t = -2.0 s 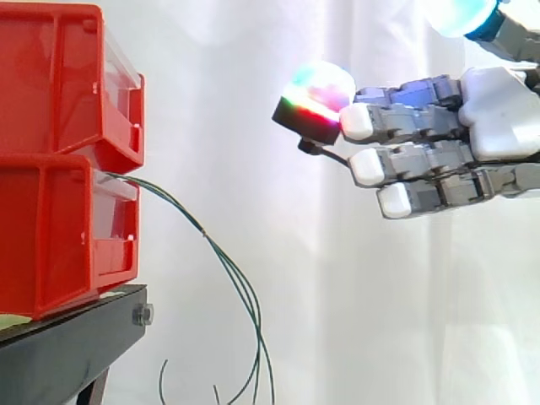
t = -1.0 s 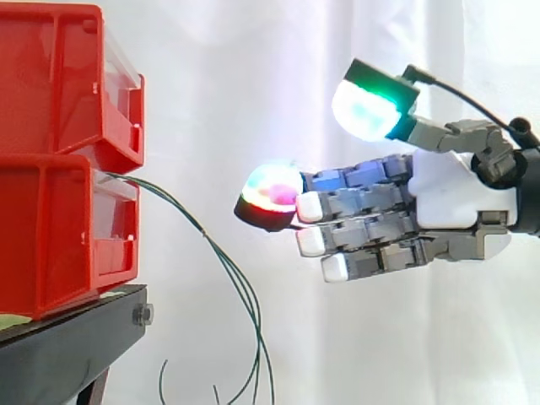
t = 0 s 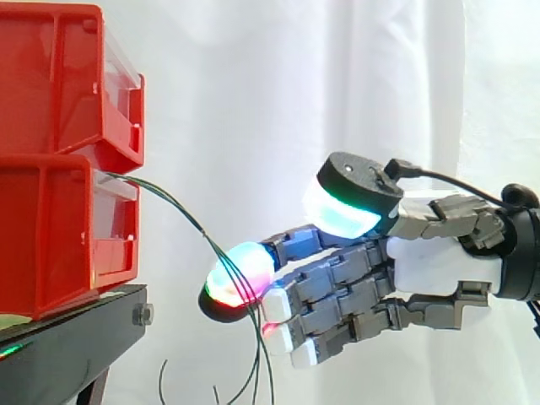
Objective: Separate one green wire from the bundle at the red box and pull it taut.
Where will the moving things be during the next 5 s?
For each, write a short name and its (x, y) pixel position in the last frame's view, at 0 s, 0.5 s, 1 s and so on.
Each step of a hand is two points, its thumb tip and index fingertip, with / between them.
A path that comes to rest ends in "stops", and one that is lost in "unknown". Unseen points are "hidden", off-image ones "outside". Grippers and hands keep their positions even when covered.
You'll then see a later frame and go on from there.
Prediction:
green wire bundle: (235, 272) (243, 248) (228, 261) (230, 257) (231, 254) (236, 249) (255, 237) (274, 226) (290, 218) (301, 215) (305, 213)
five-fingered robot hand: (332, 213)/(234, 270) (376, 160)/(219, 243) (350, 184)/(206, 267) (338, 176)/(196, 259) (326, 168)/(187, 251) (315, 164)/(183, 242) (308, 172)/(200, 231) (301, 181)/(216, 220) (300, 183)/(230, 212) (306, 171)/(241, 211) (309, 170)/(252, 212)

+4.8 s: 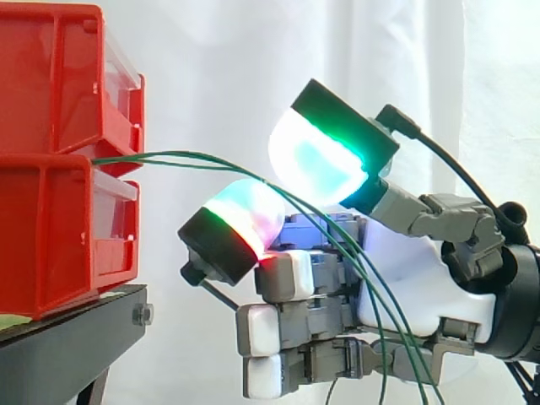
green wire bundle: (309, 212) (298, 216) (291, 219) (298, 219) (306, 219) (304, 227) (300, 235) (293, 240) (284, 245) (283, 242) (277, 244)
five-fingered robot hand: (306, 160)/(250, 211) (313, 184)/(255, 215) (315, 199)/(257, 217) (302, 184)/(247, 211) (288, 169)/(237, 206) (284, 166)/(232, 205) (283, 170)/(228, 210) (287, 187)/(230, 219) (293, 208)/(233, 230) (287, 205)/(237, 235) (298, 222)/(239, 234)

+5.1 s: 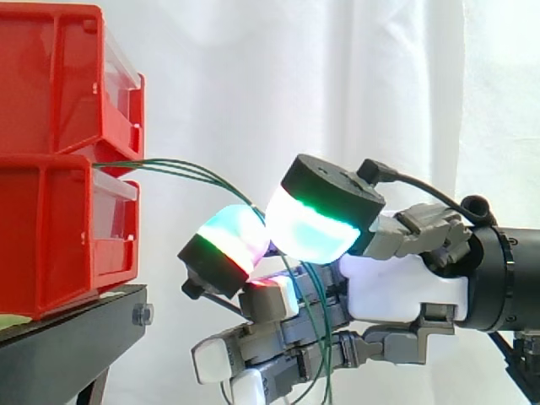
green wire bundle: (276, 245) (290, 223) (300, 208) (290, 221) (280, 234) (276, 239) (285, 232) (283, 237) (280, 251) (289, 245) (295, 242)
five-fingered robot hand: (301, 227)/(239, 234) (282, 183)/(234, 208) (267, 151)/(229, 190) (271, 170)/(228, 202) (274, 189)/(228, 213) (280, 199)/(228, 220) (280, 187)/(226, 211) (264, 184)/(218, 214) (256, 204)/(216, 234) (266, 202)/(225, 231) (281, 206)/(238, 234)

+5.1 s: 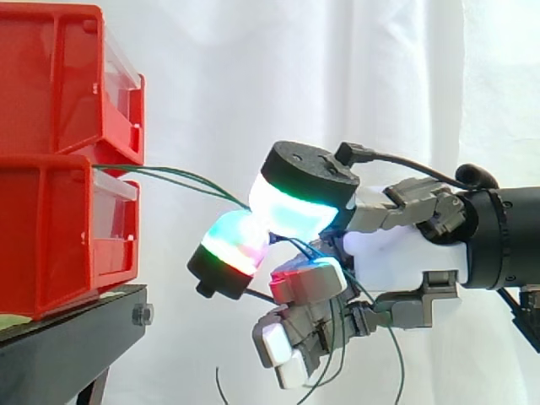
green wire bundle: (295, 243) (299, 241) (302, 227) (305, 228) (309, 230) (316, 233) (316, 230) (314, 225) (311, 223) (312, 218) (316, 210)
five-fingered robot hand: (283, 208)/(240, 237) (278, 194)/(247, 235) (268, 174)/(251, 221) (280, 183)/(255, 221) (288, 187)/(258, 222) (287, 192)/(253, 231) (283, 192)/(249, 222) (291, 186)/(248, 217) (279, 170)/(249, 217) (280, 171)/(249, 212) (281, 158)/(247, 203)

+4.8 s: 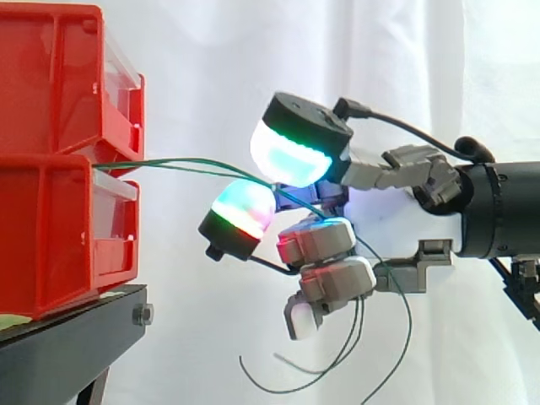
green wire bundle: (316, 213) (315, 207) (314, 201) (312, 211) (310, 232) (318, 232) (327, 216) (326, 203) (330, 184) (336, 181) (343, 188)
five-fingered robot hand: (282, 158)/(247, 204) (281, 157)/(248, 200) (280, 156)/(248, 196) (285, 175)/(250, 205) (295, 207)/(252, 223) (297, 207)/(253, 228) (282, 171)/(249, 221) (290, 149)/(259, 206) (302, 142)/(277, 188) (311, 143)/(286, 187) (321, 151)/(290, 194)

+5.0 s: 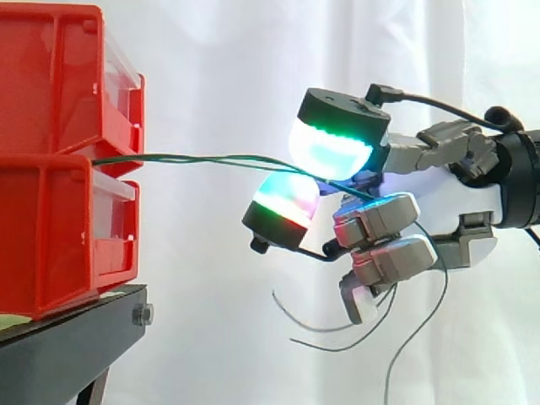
green wire bundle: (343, 188) (343, 186) (345, 185) (341, 182) (342, 196) (344, 206) (346, 210) (349, 206) (350, 202) (343, 205) (339, 205)
five-fingered robot hand: (321, 151)/(290, 194) (323, 152)/(288, 192) (316, 150)/(285, 195) (309, 142)/(279, 188) (309, 141)/(274, 188) (314, 155)/(271, 189) (330, 170)/(267, 189) (327, 159)/(270, 188) (319, 146)/(275, 186) (321, 154)/(280, 184) (324, 160)/(280, 185)

